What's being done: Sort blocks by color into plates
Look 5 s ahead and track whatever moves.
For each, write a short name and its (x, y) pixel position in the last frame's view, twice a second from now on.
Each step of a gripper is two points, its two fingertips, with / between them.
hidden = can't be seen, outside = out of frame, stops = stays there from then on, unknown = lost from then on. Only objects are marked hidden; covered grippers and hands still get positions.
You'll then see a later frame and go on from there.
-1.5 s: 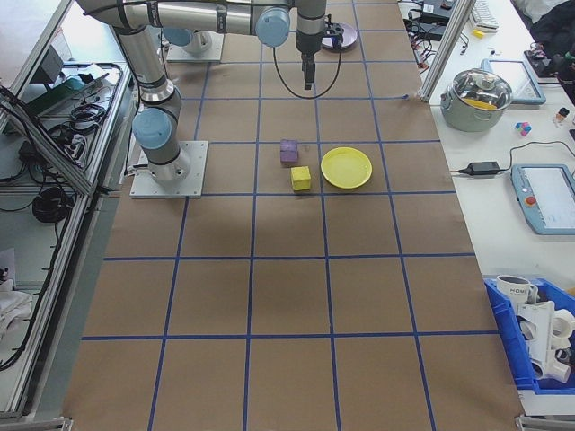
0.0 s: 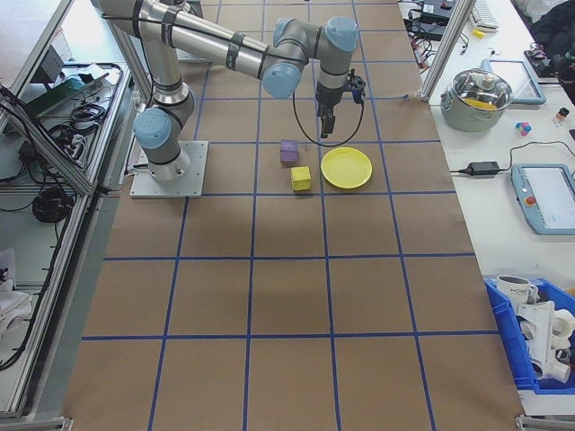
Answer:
yellow block: (301, 179) (301, 179) (301, 179) (301, 179) (300, 179) (300, 179) (310, 174) (325, 167) (341, 160) stops
right gripper: (324, 138)/(325, 130) (320, 157)/(320, 148) (315, 177)/(316, 166) (311, 185)/(311, 174) (308, 184)/(308, 174) (304, 183)/(304, 174) (313, 179)/(312, 170) (328, 173)/(327, 164) (344, 166)/(342, 157) (338, 161)/(337, 153) (331, 157)/(330, 148)

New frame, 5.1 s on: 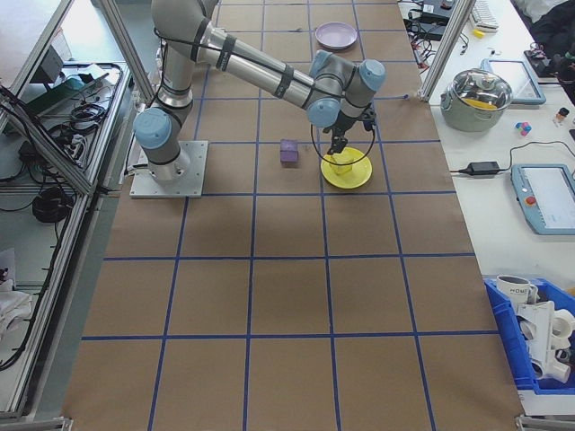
purple block: (288, 151) (288, 151) (288, 151) (291, 140) (295, 126) (299, 112) (299, 90) (299, 71) (300, 74) stops
right gripper: (330, 155)/(329, 147) (310, 155)/(310, 147) (291, 155)/(292, 146) (290, 145)/(291, 136) (294, 132)/(295, 123) (298, 119)/(299, 109) (298, 96)/(299, 87) (297, 76)/(298, 67) (297, 78)/(298, 69) (303, 80)/(303, 71) (314, 82)/(314, 74)

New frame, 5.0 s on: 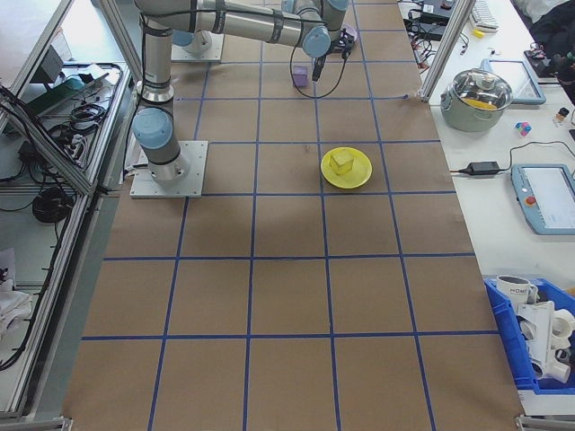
right gripper: (314, 82)/(314, 74) (319, 91)/(319, 83) stops
left gripper: outside outside outside (303, 67)/(303, 60) (301, 72)/(302, 65) (300, 76)/(301, 69) (300, 77)/(301, 70) (300, 78)/(301, 70) (303, 75)/(304, 67) (318, 52)/(319, 45) (329, 40)/(329, 33)

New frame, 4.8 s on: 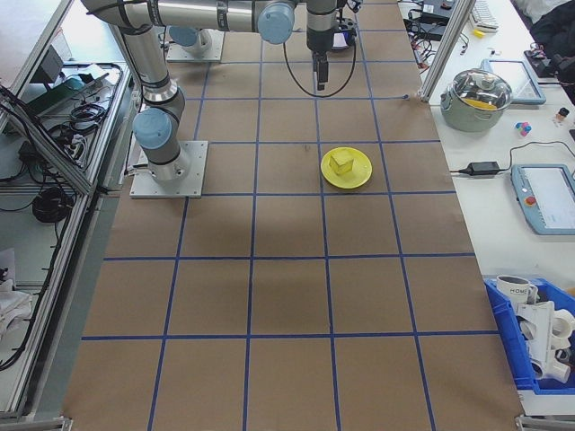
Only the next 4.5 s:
left gripper: (326, 40)/(326, 33) (331, 39)/(331, 32) (337, 38)/(337, 31) (341, 37)/(341, 30) (341, 39)/(341, 32) outside outside outside outside outside

